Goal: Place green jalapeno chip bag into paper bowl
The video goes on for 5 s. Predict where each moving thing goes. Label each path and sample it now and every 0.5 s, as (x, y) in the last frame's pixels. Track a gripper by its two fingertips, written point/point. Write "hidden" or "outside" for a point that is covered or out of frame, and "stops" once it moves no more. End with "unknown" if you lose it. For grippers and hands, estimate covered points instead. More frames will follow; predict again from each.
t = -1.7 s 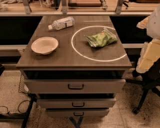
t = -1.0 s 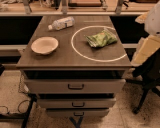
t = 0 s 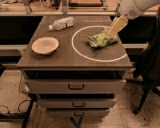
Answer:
green jalapeno chip bag: (102, 39) (102, 39) (102, 39) (101, 39) (101, 39) (100, 39) (97, 39) (95, 39) (95, 38) (90, 33) (86, 28)
robot gripper: (108, 37)/(115, 0) (106, 36)/(115, 0) (104, 40)/(112, 9) (101, 45)/(109, 21) (99, 48)/(104, 28) (97, 49)/(101, 33) (97, 47)/(99, 37) (97, 45)/(98, 39) (96, 44)/(98, 40) (92, 39)/(93, 35) (87, 34)/(88, 30)

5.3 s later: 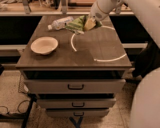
green jalapeno chip bag: (82, 24) (73, 28) (65, 28) (59, 27) (54, 24) (50, 27) (48, 32) (43, 36) (38, 40) stops
robot gripper: (84, 30)/(85, 26) (76, 33)/(77, 29) (69, 34)/(70, 30) (63, 33)/(64, 29) (58, 30)/(58, 26) (55, 33)/(55, 29) (52, 39)/(53, 34) (47, 42)/(48, 38) (42, 46)/(43, 41) (43, 46)/(43, 42) (43, 47)/(43, 43)

